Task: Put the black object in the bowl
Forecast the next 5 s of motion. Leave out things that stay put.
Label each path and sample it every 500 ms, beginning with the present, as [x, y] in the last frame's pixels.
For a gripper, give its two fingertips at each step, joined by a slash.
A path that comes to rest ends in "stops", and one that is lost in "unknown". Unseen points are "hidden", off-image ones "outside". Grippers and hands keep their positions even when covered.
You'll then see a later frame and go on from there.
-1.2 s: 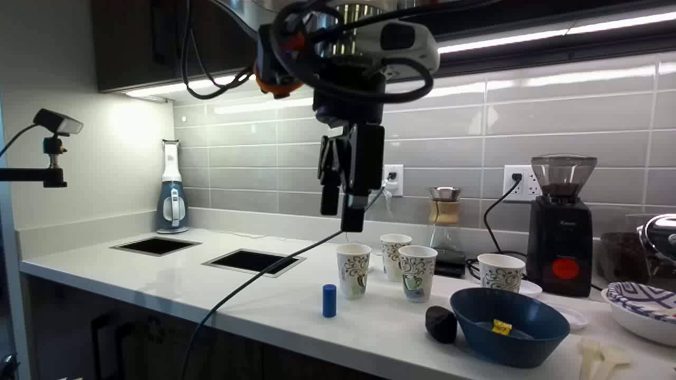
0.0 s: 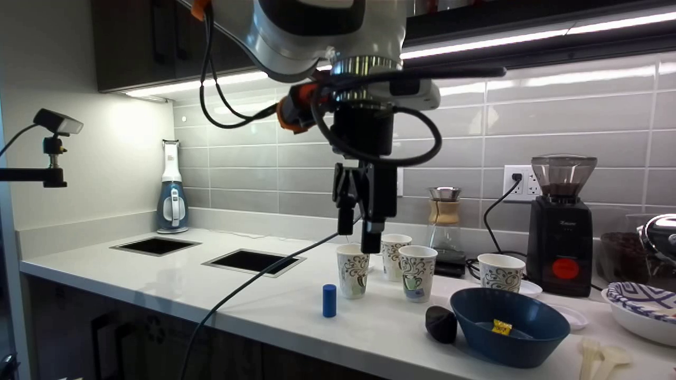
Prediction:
black lumpy object: [440, 324] [440, 324] [440, 324] [440, 324] [440, 324] [440, 324] [440, 321] [433, 304] [432, 277] [465, 257] [491, 279]
gripper: [370, 252]/[347, 236] [409, 283]/[385, 265] [428, 307]/[404, 285] [439, 318]/[415, 292] [445, 332]/[422, 303] [447, 333]/[426, 305] [444, 328]/[434, 314] [439, 316]/[432, 307] [427, 280]/[421, 271] [470, 259]/[462, 250] [494, 288]/[484, 278]

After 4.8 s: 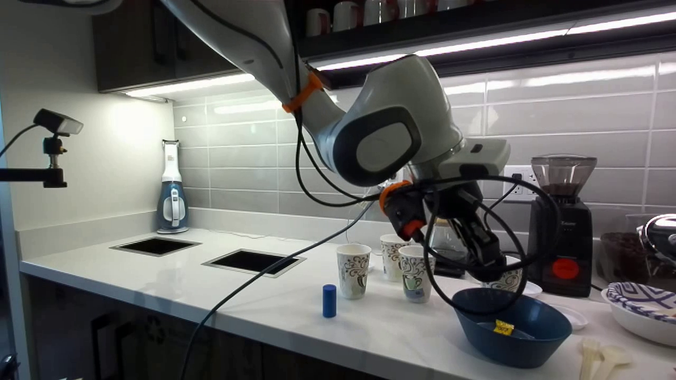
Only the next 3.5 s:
black lumpy object: [486, 266] [499, 297] [521, 315] [519, 319] [517, 324] stops
small yellow packet: [504, 328] [504, 328] [503, 328] [498, 327] [492, 325] stops
gripper: [490, 273]/[481, 263] [504, 303]/[493, 292] [525, 321]/[513, 309] [534, 315]/[504, 289] [502, 279]/[467, 254] [419, 241]/[397, 222] [375, 195]/[362, 192] [353, 160]/[331, 164]

